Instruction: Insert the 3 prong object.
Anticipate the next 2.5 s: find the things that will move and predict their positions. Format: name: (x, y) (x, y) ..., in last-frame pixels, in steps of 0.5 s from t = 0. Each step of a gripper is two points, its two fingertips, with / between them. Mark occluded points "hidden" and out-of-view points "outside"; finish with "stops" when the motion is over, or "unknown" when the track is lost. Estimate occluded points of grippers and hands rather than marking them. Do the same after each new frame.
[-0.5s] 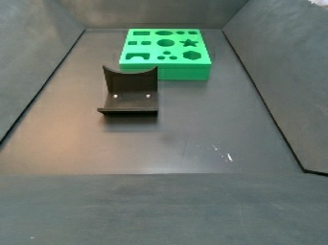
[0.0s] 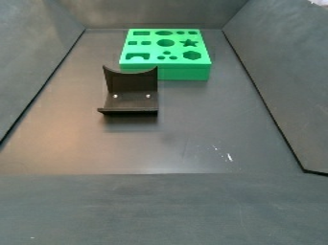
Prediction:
orange three-prong object: hidden (173, 0) (171, 15) (169, 32) (166, 34) (166, 34)
robot gripper: outside outside (156, 13)/(187, 11) (154, 32)/(185, 30) (150, 33)/(181, 32) (151, 34)/(181, 33)

